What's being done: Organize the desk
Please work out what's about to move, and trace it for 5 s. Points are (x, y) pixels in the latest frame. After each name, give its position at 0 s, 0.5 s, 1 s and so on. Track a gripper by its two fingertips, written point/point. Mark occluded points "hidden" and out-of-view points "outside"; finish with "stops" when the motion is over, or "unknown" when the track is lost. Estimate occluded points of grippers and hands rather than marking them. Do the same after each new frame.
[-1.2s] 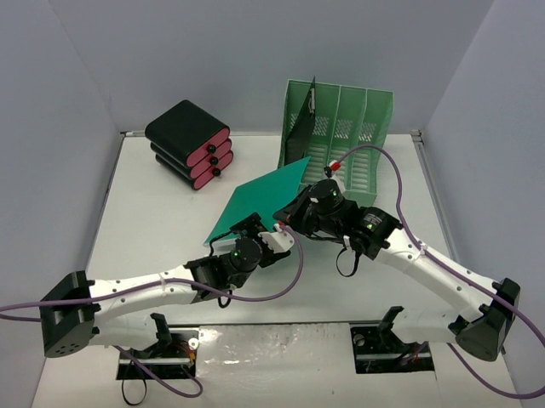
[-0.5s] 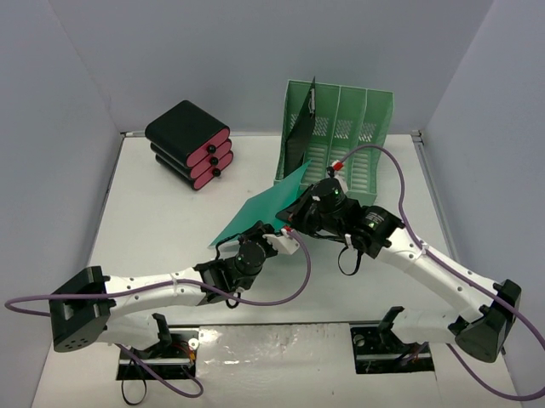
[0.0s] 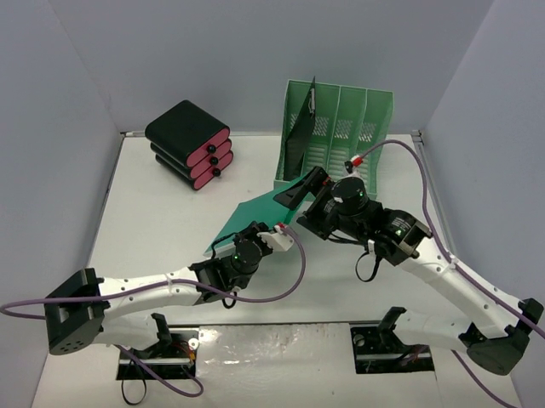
teal green clipboard: (259, 217) (275, 180) (306, 158) (327, 135) (355, 140) (359, 123) (354, 121) (349, 115) (347, 119) (346, 129) (346, 139)
left gripper: (257, 221)/(262, 225) (260, 198)/(265, 201) (292, 175)/(297, 177) (310, 159)/(315, 161) (342, 156)/(347, 159) (350, 142)/(355, 144) (348, 142)/(353, 143) (343, 136)/(349, 137) (342, 139)/(347, 139) (342, 145)/(347, 146) (342, 152)/(347, 153)
right gripper: (274, 198)/(297, 221) (335, 201)/(357, 226) (360, 212)/(382, 239) (363, 227)/(384, 253) (365, 242)/(387, 267) (364, 253)/(388, 274) (365, 258)/(391, 278) (365, 261)/(392, 282) stops

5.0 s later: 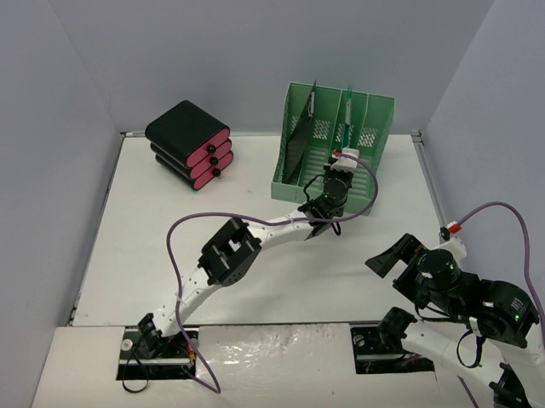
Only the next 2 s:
left gripper: (341, 152)/(347, 153) (314, 162)/(337, 172) (284, 173)/(328, 192) (248, 186)/(309, 211) (173, 218)/(233, 221)
right gripper: (365, 263)/(393, 283) (364, 258)/(390, 279) (362, 253)/(387, 275) (358, 248)/(381, 270) (334, 242)/(353, 259)

